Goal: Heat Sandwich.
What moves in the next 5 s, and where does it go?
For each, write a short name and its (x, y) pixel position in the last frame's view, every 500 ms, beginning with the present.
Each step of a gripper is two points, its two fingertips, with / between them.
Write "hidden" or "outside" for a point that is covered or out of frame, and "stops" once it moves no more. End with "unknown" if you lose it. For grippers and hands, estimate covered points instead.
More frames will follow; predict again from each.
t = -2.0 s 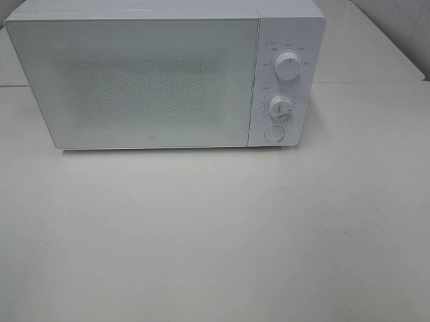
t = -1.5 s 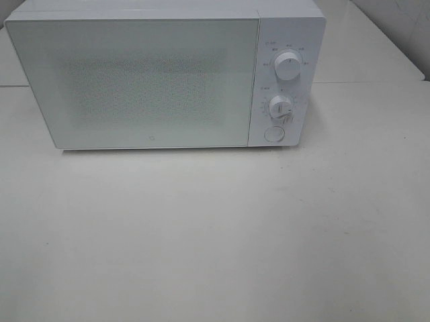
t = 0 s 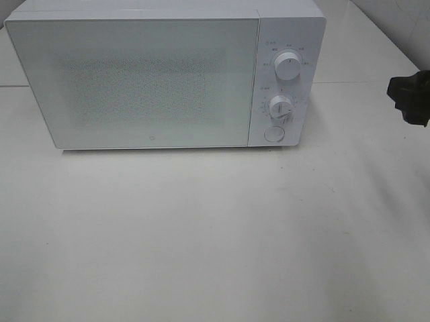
black robot gripper: (391, 87)/(396, 86) (368, 110)/(375, 109) (340, 131)/(347, 130) (297, 145)/(304, 145) (283, 149)/(290, 149) (282, 149)/(289, 150) (291, 145)/(295, 149) (300, 141)/(301, 148) (301, 148)/(302, 156) (288, 156)/(289, 163) (275, 142)/(275, 149)

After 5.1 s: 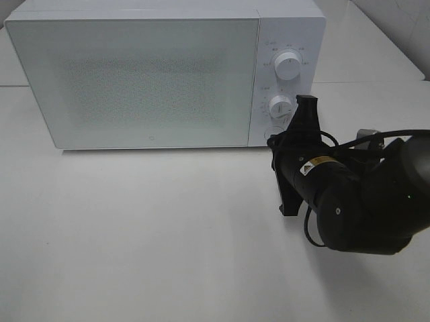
white microwave door: (142, 85) (142, 85) (142, 85) (142, 86) (142, 86) (136, 96) (103, 138) (63, 160) (58, 162) stops
black robot gripper: (272, 138)/(273, 145) (271, 133)/(272, 140) (271, 131)/(272, 137) (272, 131)/(273, 137) (272, 130)/(273, 136) (272, 129)/(273, 135) (271, 129)/(272, 135) (272, 129)/(272, 135) (272, 128)/(273, 134) (270, 128)/(271, 135) (263, 134)/(265, 141)

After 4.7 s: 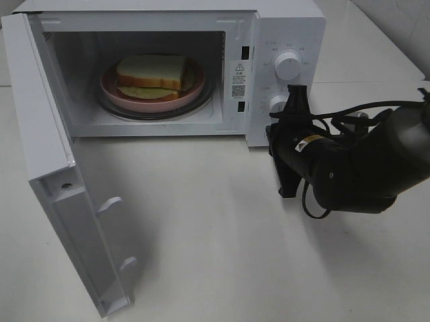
black robot gripper: (269, 128)/(270, 135) (259, 138)/(262, 145) (233, 129)/(236, 136) (217, 140)/(231, 150) (232, 170)/(264, 186) (262, 188)/(303, 211) (278, 203)/(320, 218) (286, 213)/(321, 214) (277, 183)/(309, 184) (232, 149)/(259, 153) (200, 129)/(223, 138)

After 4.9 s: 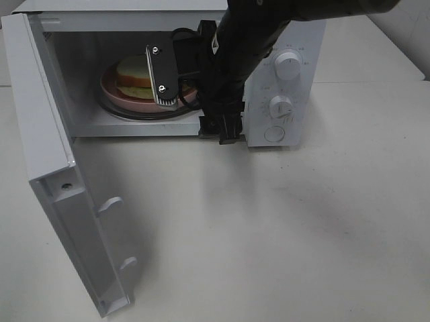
pink plate: (153, 85) (153, 85) (153, 85) (153, 85) (155, 85) (162, 84) (168, 82) (168, 82) (166, 85) (166, 88) (168, 91)
sandwich: (153, 77) (153, 77) (153, 77) (153, 77) (156, 77) (163, 76) (169, 75) (170, 75) (168, 77) (168, 80) (171, 82)
black robot gripper: (205, 131)/(228, 140) (183, 121)/(202, 130) (167, 109)/(182, 122) (165, 100)/(177, 118) (169, 98)/(177, 116) (172, 100)/(176, 113) (175, 101)/(176, 110) (176, 101)/(177, 110) (180, 103)/(180, 112) (188, 106)/(188, 115) (201, 109)/(200, 118)

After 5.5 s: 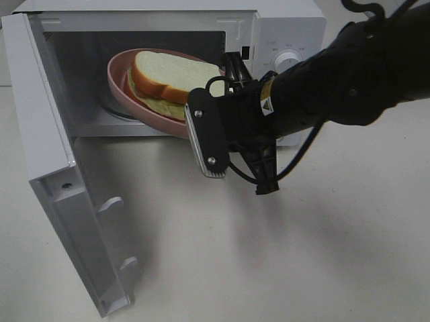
pink plate: (171, 94) (191, 125) (232, 135) (287, 140) (341, 146) hidden hidden hidden hidden hidden hidden
sandwich: (175, 85) (198, 116) (238, 126) (292, 131) (345, 135) hidden hidden hidden hidden hidden hidden
black robot gripper: (214, 113)/(212, 122) (250, 142)/(247, 153) (300, 152)/(297, 164) (358, 156)/(355, 169) (417, 161)/(413, 174) outside outside outside outside outside outside

